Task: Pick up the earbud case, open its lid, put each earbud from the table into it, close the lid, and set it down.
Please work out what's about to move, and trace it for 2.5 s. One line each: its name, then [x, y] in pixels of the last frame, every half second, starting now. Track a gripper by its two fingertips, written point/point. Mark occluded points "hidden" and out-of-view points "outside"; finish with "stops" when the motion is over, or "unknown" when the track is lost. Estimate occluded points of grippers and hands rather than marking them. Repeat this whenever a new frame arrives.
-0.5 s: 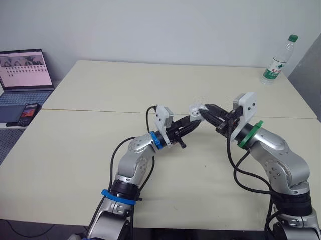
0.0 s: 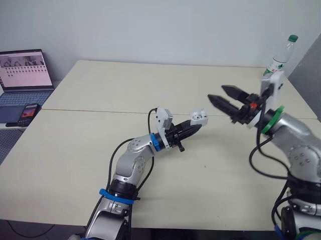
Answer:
white earbud case: [199, 118] [204, 127] [207, 134] [204, 137] [201, 140] [198, 143]
white earbud: [204, 116] [209, 126] [212, 133] hidden hidden hidden
white earbud: [197, 118] [200, 125] [203, 131] hidden hidden hidden
left gripper: [202, 125]/[197, 119] [205, 136]/[201, 130] [207, 143]/[204, 134] [206, 145]/[202, 138] [204, 147]/[200, 141] [203, 149]/[198, 144]
right gripper: [208, 95]/[221, 86] [219, 119]/[221, 118] [215, 131]/[217, 126] [218, 136]/[220, 132] [221, 141]/[223, 137] [224, 145]/[226, 143]

